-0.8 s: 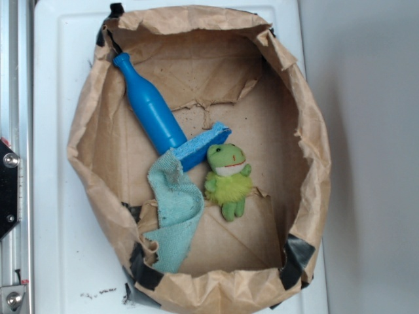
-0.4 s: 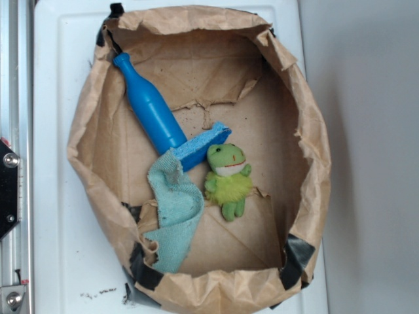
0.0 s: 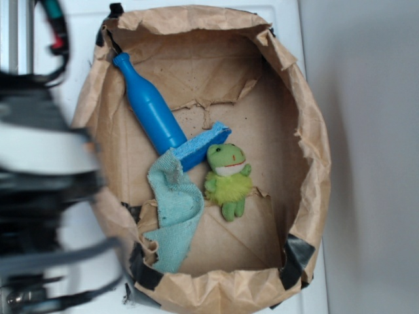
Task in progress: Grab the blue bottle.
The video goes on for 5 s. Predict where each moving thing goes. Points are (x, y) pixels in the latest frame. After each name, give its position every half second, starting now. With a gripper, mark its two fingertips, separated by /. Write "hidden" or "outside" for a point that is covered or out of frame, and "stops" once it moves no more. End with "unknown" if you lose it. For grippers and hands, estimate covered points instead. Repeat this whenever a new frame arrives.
blue bottle: (153, 111) (153, 111) (153, 111) (153, 111) (153, 111) (153, 111) (153, 111) (153, 111) (153, 111) (148, 111) (139, 112)
black robot gripper: outside outside (180, 95)/(223, 105) (128, 117)/(173, 129) (223, 101)/(265, 118) (214, 77)/(260, 101) (173, 68)/(219, 92) (139, 75)/(185, 96) (154, 85)/(200, 105) (160, 98)/(207, 118) (154, 114)/(202, 134)

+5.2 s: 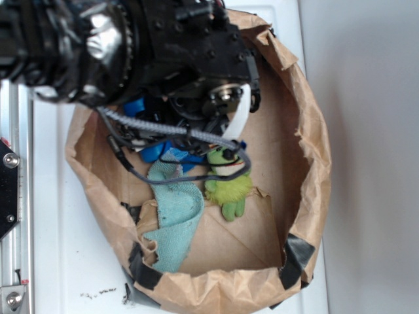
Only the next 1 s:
black robot gripper: (152, 121)/(200, 141) (147, 124)/(194, 145) (143, 126)/(189, 149)

